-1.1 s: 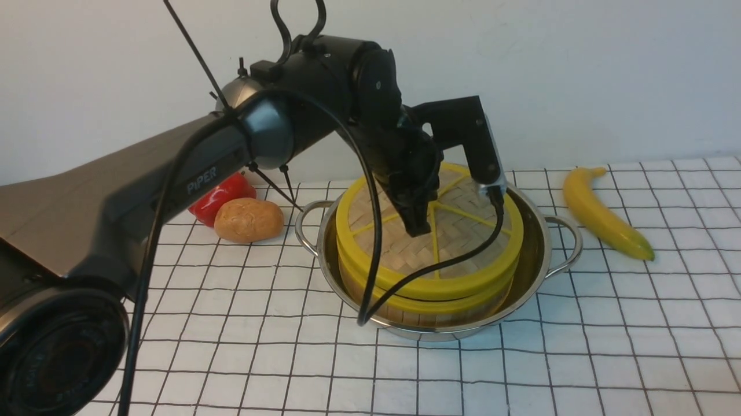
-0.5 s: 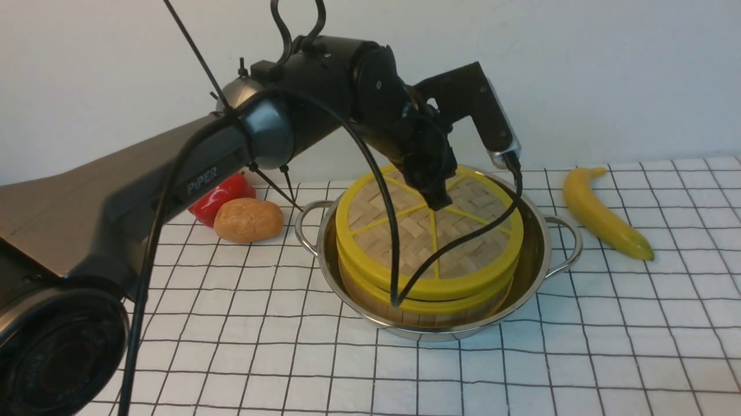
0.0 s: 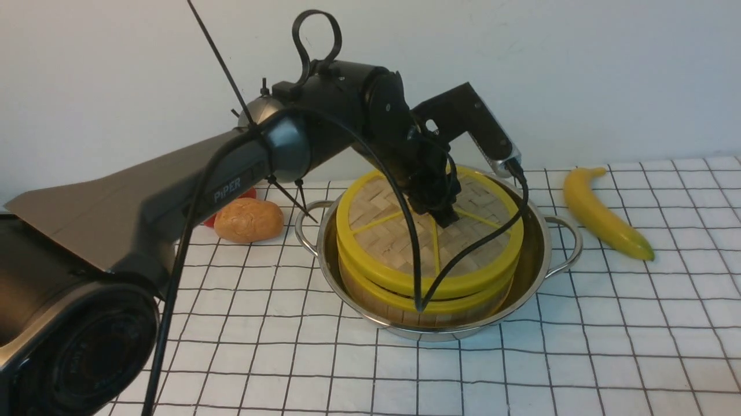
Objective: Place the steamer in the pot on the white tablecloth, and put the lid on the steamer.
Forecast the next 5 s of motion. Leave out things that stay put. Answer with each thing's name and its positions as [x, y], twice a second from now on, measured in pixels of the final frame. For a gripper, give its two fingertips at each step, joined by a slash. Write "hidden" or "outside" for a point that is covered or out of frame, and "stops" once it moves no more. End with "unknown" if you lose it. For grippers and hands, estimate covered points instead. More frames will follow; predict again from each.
robot's left gripper: [437, 177]/[453, 203] [434, 194]/[445, 211] [436, 203]/[441, 211] [442, 209]/[447, 217] [439, 207]/[444, 216] [434, 204]/[444, 220] [414, 144]/[445, 192] [373, 33]/[396, 54] [274, 32]/[282, 36] [16, 275]/[30, 277] outside

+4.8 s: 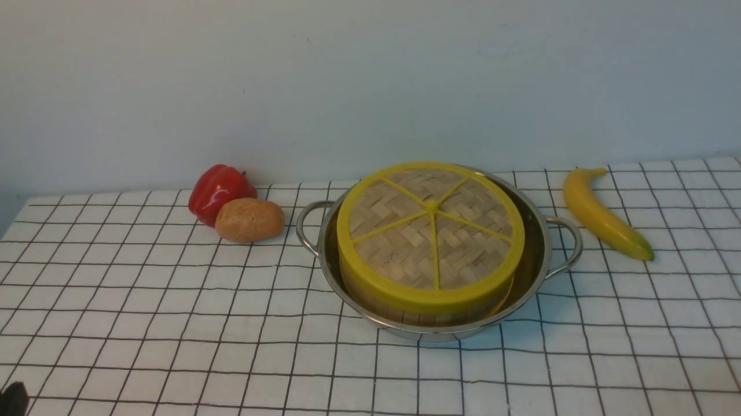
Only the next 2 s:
robot's left gripper: [5, 393]/[21, 393] outside stops

